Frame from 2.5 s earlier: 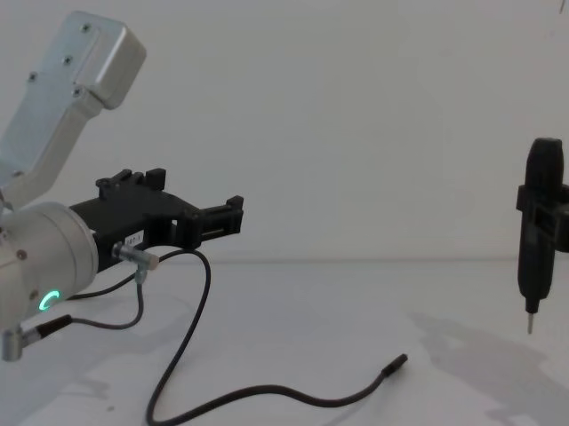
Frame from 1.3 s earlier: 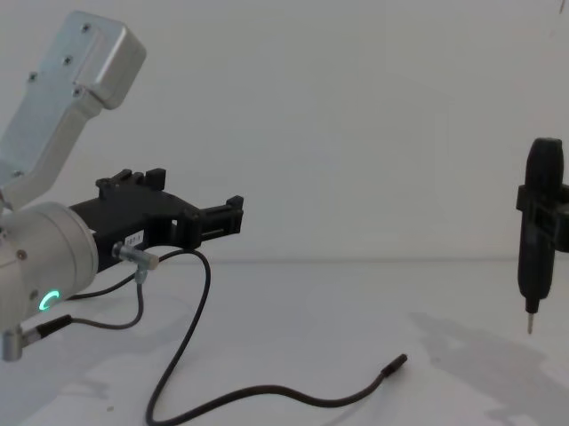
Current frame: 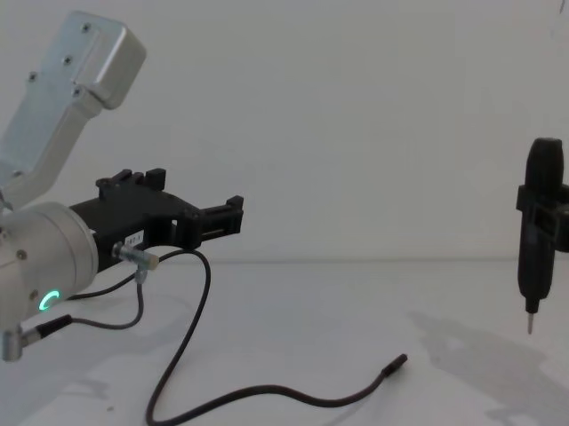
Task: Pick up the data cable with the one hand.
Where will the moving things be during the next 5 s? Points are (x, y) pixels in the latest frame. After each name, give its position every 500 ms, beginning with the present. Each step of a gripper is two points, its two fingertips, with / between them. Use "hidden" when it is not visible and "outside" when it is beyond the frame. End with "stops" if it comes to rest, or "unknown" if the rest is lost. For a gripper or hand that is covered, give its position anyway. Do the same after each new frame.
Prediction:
black data cable: (197, 346) (197, 346) (197, 346) (197, 346) (197, 346) (197, 346) (197, 346) (197, 346) (197, 344) (196, 340) (196, 332)
left gripper: (160, 178)/(238, 205) (177, 183)/(253, 212) (211, 203)/(281, 236) (238, 229)/(297, 274) (254, 253)/(299, 318) (270, 278)/(300, 361) (260, 304)/(290, 398) (266, 330)/(306, 422) (271, 346)/(301, 414) (275, 361)/(294, 402) (278, 363)/(285, 381)

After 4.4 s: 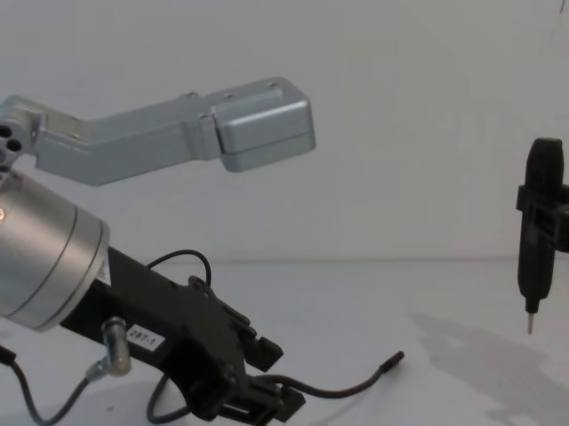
black data cable: (196, 343) (196, 333) (196, 329) (199, 317) (204, 289) (214, 271) (227, 267) (235, 266) (238, 267) stops
black voltage tester pen: (539, 226) (539, 225) (542, 219) (548, 207) (558, 192) (561, 172) (555, 146) (552, 138) (551, 142) (549, 149) (547, 157)
left gripper: (275, 359)/(297, 407) (278, 366)/(285, 384) (279, 352)/(285, 367) (283, 321)/(288, 332) (278, 259)/(281, 268) (283, 218)/(285, 227) (302, 211)/(304, 220) (313, 209)/(314, 218) (319, 210)/(320, 219) stops
right gripper: (522, 199)/(551, 194) (522, 197)/(552, 193) (525, 191)/(554, 187) (533, 175)/(559, 174) (552, 150)/(565, 154) (562, 123)/(567, 132) (559, 92)/(567, 105) (558, 81)/(567, 97) (557, 84)/(567, 100) (554, 89)/(567, 106) (551, 98)/(567, 114)

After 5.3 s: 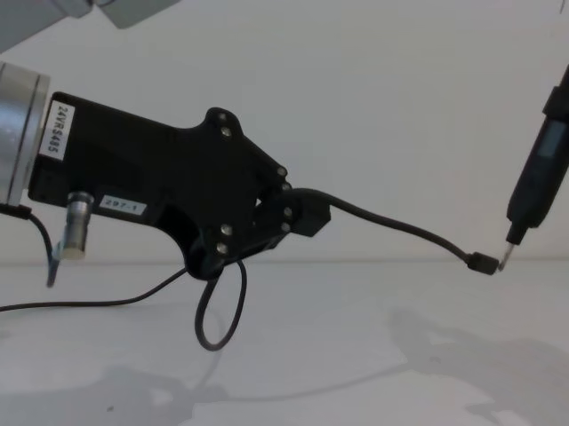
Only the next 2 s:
black voltage tester pen: (547, 160) (546, 160) (541, 162) (538, 166) (536, 168)
right gripper: (551, 102)/(567, 118) (550, 102)/(567, 118) (545, 106)/(563, 121) (541, 110)/(560, 125) (540, 112)/(559, 127)

